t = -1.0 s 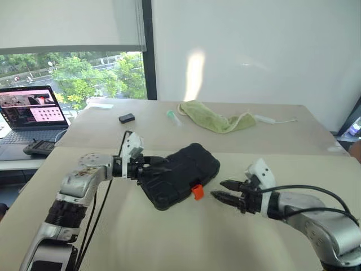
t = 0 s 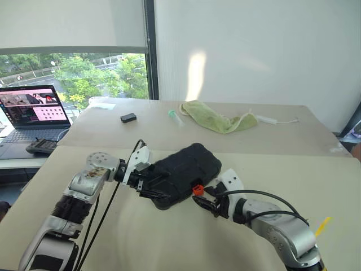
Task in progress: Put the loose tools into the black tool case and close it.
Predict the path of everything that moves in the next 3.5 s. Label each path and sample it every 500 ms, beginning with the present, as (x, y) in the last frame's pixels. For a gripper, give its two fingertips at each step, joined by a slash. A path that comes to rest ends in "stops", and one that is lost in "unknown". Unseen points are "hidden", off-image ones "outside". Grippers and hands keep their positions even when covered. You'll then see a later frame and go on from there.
left gripper: (170, 196)/(170, 174) (170, 196)/(170, 174) (171, 197)/(170, 174) (171, 198)/(170, 175) (172, 199)/(171, 176) (172, 199)/(171, 177) (174, 196)/(171, 175) (150, 203)/(141, 185)
right gripper: (192, 196)/(204, 189) (193, 196)/(202, 190) (193, 194)/(201, 189) (192, 192)/(201, 186) (190, 192)/(201, 184) (195, 189)/(200, 184) (198, 188)/(201, 185) (234, 212)/(245, 198)

